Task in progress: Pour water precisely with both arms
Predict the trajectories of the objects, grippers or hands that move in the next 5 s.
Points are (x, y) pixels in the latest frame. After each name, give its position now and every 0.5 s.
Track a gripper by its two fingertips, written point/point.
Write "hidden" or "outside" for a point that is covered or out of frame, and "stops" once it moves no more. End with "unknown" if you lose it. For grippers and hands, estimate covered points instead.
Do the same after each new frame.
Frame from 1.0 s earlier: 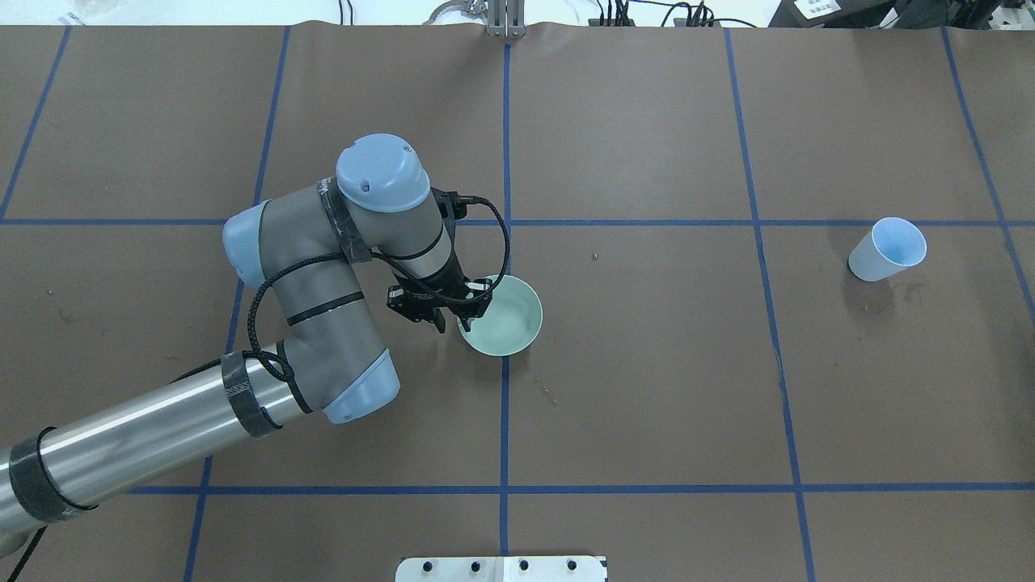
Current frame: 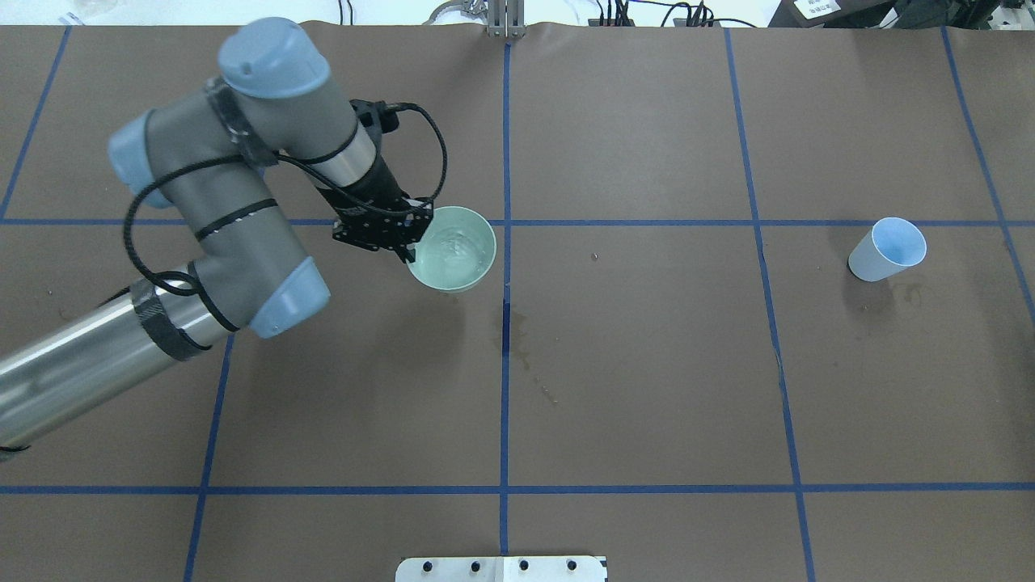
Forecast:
pale green bowl: (451, 251) (291, 263) (131, 276) (87, 292) (79, 302) stops
robot's left gripper: (387, 250)/(388, 250) (198, 244)/(199, 244) (69, 268)/(70, 268) (40, 291)/(41, 291) (24, 292)/(49, 296) outside outside outside outside outside outside

